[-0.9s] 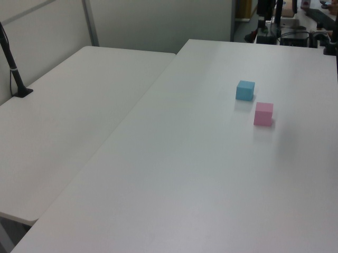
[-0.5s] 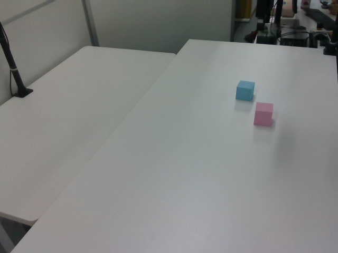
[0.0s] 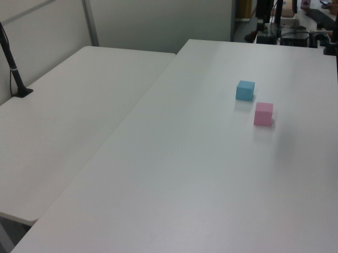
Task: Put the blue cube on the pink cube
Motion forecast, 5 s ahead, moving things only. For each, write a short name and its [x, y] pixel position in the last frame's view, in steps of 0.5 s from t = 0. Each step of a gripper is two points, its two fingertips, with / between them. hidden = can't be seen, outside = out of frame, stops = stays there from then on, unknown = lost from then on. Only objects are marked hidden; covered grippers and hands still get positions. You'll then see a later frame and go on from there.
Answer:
blue cube: [245, 91] [245, 91] [245, 91] [245, 91] [245, 91] [245, 91] [245, 91] [245, 91] [245, 91] [255, 79] [269, 74]
gripper: [266, 24]/[260, 31] [266, 24]/[260, 31] [266, 25]/[261, 33] [270, 25]/[264, 33] [275, 24]/[270, 31] [267, 41]/[262, 49] [254, 64]/[248, 74] [249, 77]/[242, 88] [247, 85]/[240, 94] [254, 75]/[250, 82] [268, 69]/[266, 75]

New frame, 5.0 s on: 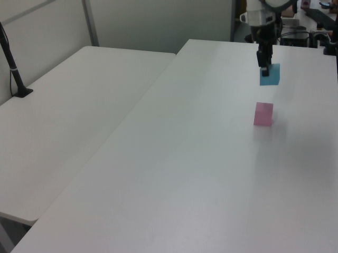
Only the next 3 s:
blue cube: [270, 74] [267, 91] [264, 99] stops
gripper: [269, 71]/[267, 77] [266, 87]/[264, 93] [263, 94]/[261, 101] [264, 89]/[260, 101] [268, 52]/[262, 63] [277, 26]/[266, 33] [276, 17]/[270, 23]

